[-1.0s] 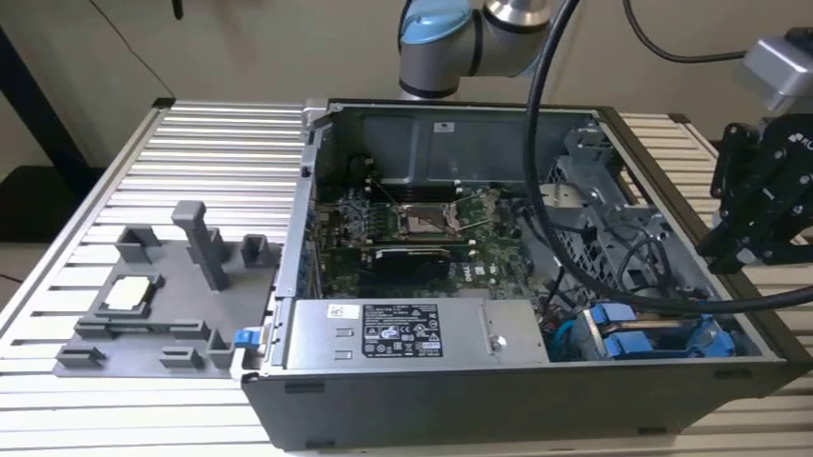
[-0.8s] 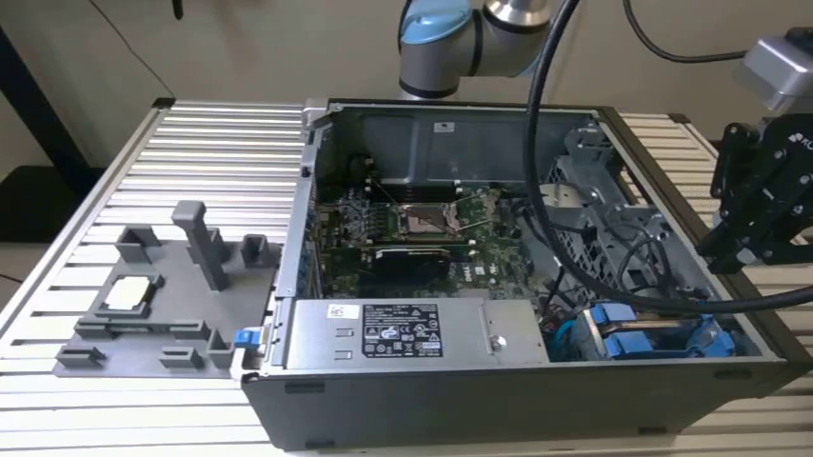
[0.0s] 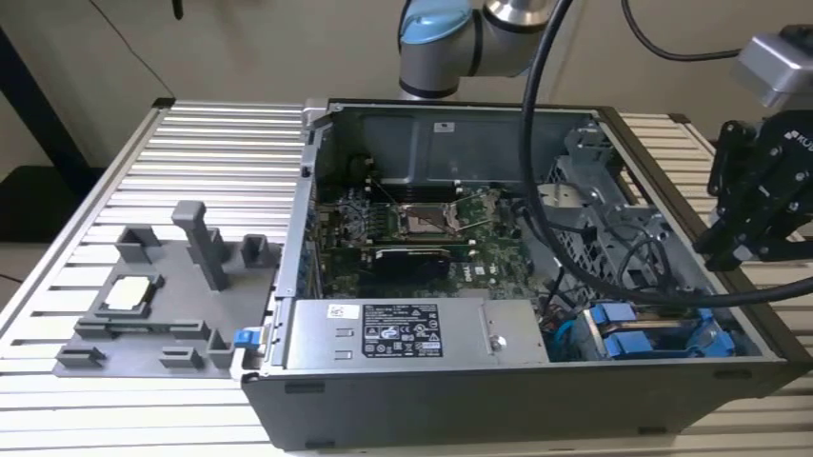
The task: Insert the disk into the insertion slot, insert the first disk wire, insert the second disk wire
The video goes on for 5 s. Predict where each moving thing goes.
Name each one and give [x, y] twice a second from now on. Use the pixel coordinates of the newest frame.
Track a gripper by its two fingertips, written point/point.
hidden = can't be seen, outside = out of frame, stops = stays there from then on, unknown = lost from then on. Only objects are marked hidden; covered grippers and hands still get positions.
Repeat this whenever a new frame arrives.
gripper: [705, 248]/[717, 264] [696, 243]/[707, 258] [687, 237]/[697, 252] [675, 232]/[685, 247] [661, 228]/[670, 243] [645, 225]/[654, 239] [627, 219]/[634, 233] [611, 210]/[618, 223] [602, 204]/[608, 216] [602, 209]/[609, 221] [595, 212]/[602, 224]

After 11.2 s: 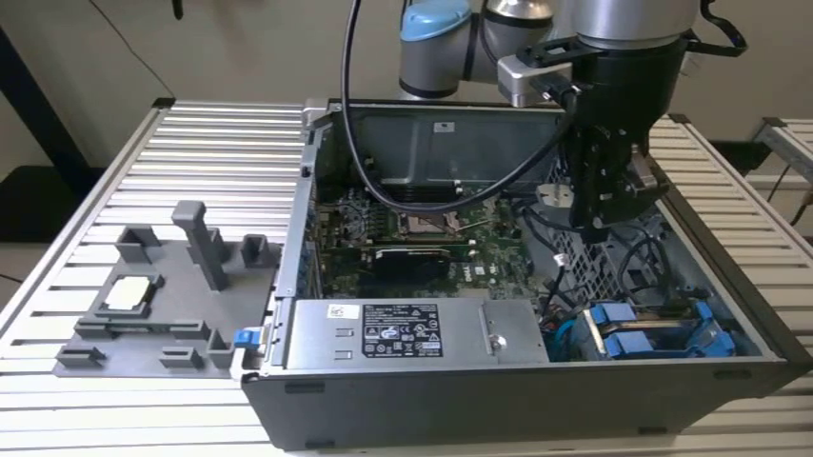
black disk wire connector: [588, 232] [587, 231] [586, 230] [587, 232] [590, 238] [602, 252] [614, 264] [625, 273] [635, 279] stops
gripper: [582, 223]/[595, 239] [585, 227]/[591, 235] [586, 229]/[590, 233] [587, 229]/[590, 234] [592, 240]/[595, 244] [603, 254]/[607, 258] [615, 262]/[619, 267] [625, 269]/[630, 274] [637, 277]/[642, 283] [648, 286]/[653, 292] [650, 285]/[655, 291]

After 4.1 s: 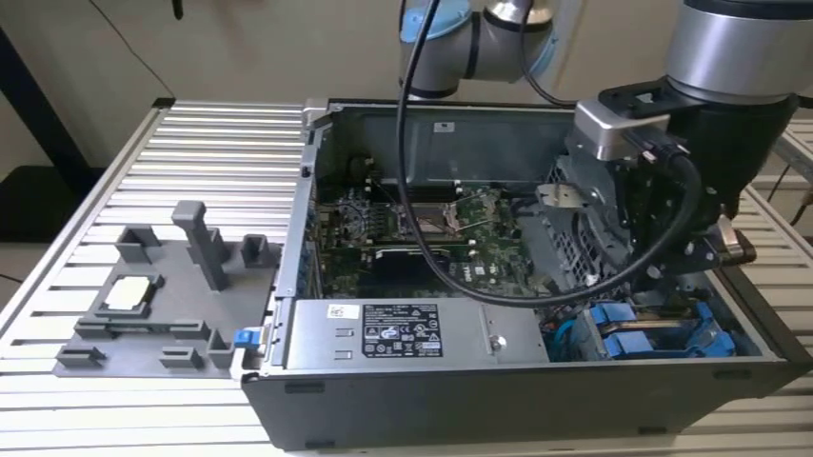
black disk wire connector: [636, 281] [638, 281] [639, 281] [640, 282] [644, 287] [651, 296] [656, 301] stops
gripper: [640, 279]/[644, 284] [650, 288]/[655, 293] [649, 282]/[653, 288] [644, 274]/[648, 280] [650, 283]/[654, 289] [656, 294]/[661, 300] [654, 292]/[658, 299] [654, 289]/[658, 295] [660, 290]/[664, 296] stops

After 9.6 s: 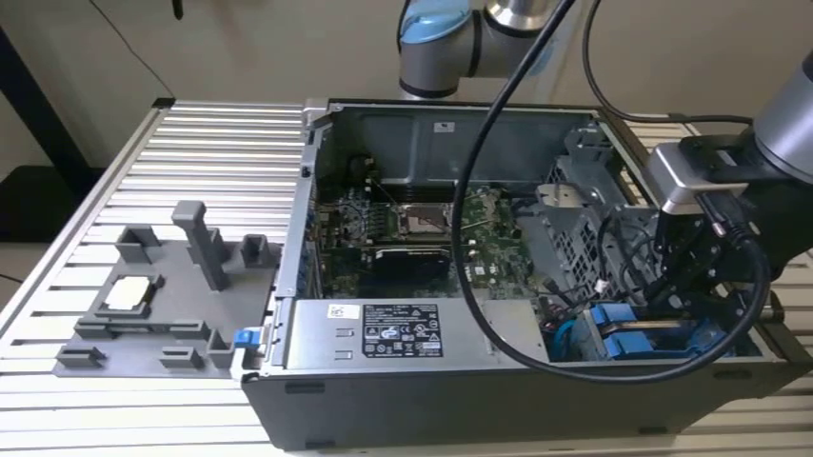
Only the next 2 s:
gripper: [657, 300]/[660, 306] [655, 296]/[662, 310] [662, 287]/[670, 301] [673, 275]/[681, 289] [685, 261]/[693, 275]

